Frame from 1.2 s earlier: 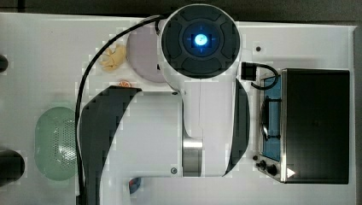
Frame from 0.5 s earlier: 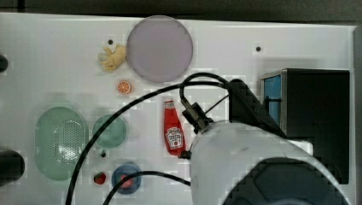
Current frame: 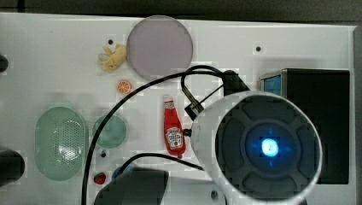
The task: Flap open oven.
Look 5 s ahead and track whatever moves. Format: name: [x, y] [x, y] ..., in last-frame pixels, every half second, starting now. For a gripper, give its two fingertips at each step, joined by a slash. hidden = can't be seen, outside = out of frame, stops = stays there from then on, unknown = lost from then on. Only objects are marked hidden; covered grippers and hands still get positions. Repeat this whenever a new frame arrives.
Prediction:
blue oven door with black handle: [272, 118] [272, 118] [272, 118] [272, 118] [272, 118] [272, 118] [270, 118] [260, 118] [243, 117] [240, 116] [240, 116]
gripper: [213, 138]/[205, 127] [243, 133]/[232, 125] [283, 123]/[272, 120] [288, 125]/[278, 124] [281, 126]/[272, 124] [282, 124]/[272, 123] [275, 119]/[266, 119] [257, 115]/[248, 116] [227, 115]/[220, 116] [219, 119]/[213, 119] [208, 110]/[201, 108]

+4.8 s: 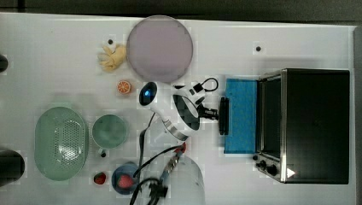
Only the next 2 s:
gripper: [215, 116]/[208, 116] [196, 99]/[189, 93] [201, 108]/[194, 100] [210, 130]/[202, 120] [202, 130]/[194, 119]

